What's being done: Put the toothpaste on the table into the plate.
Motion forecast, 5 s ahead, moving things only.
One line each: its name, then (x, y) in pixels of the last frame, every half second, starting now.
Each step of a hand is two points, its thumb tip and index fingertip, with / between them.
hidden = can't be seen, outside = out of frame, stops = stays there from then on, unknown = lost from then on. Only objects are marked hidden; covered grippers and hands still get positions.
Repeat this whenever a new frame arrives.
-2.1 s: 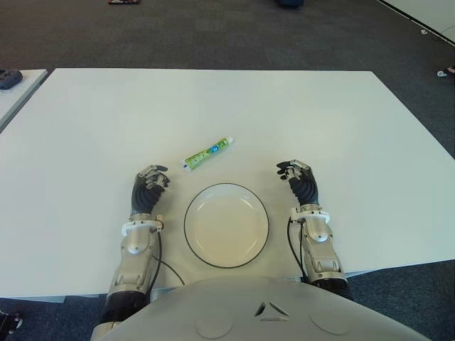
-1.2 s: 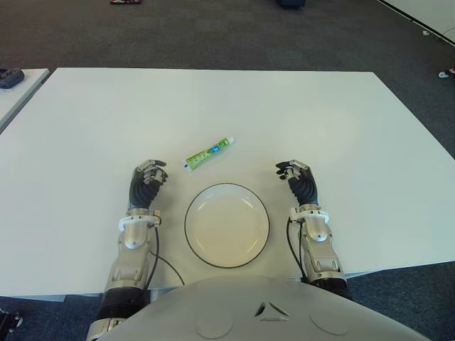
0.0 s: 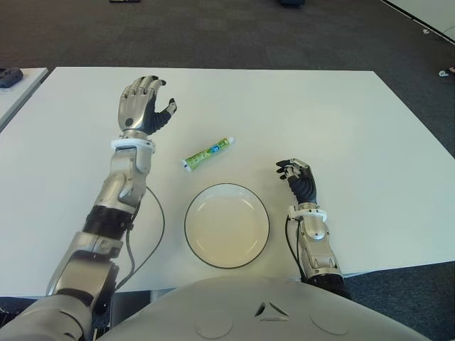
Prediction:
left robot hand: (173, 99)/(166, 82) (202, 121)/(196, 101) (209, 140)/(208, 116) (207, 156)/(210, 131) (204, 162)/(206, 141) (203, 159)/(203, 140) (201, 156)/(199, 137) (200, 155)/(198, 136) (200, 155)/(198, 136) (198, 155)/(198, 140) (193, 150)/(196, 140)

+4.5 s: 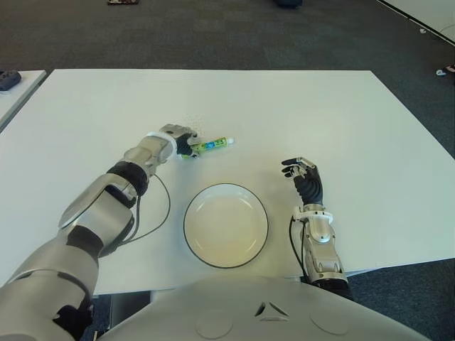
green toothpaste tube: (204, 147) (202, 148) (200, 150) (199, 151) (200, 152) (200, 150) (199, 140) (199, 127) (208, 136) (219, 161) (231, 211)
left robot hand: (198, 155)/(198, 140) (193, 150)/(196, 140) (190, 148)/(195, 141) (190, 148)/(196, 141) (191, 150)/(196, 143) (190, 148)/(195, 142) (189, 141)/(194, 133) (190, 132)/(195, 121) (200, 142)/(207, 129) (210, 164)/(219, 151) (220, 203)/(231, 196)

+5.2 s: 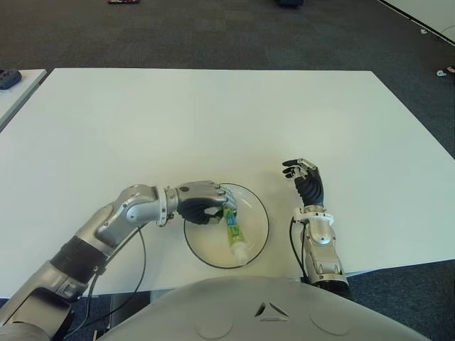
green toothpaste tube: (233, 228) (227, 237) (232, 223) (239, 216) (230, 216) (227, 221) stops
left robot hand: (221, 213)/(234, 209) (218, 218)/(230, 214) (221, 206)/(238, 198) (225, 205)/(239, 185) (223, 220)/(252, 184) (225, 215)/(255, 174) (213, 165)/(230, 117) (196, 145)/(201, 107) (177, 135)/(174, 111) (163, 130)/(154, 117) (165, 142)/(167, 134)

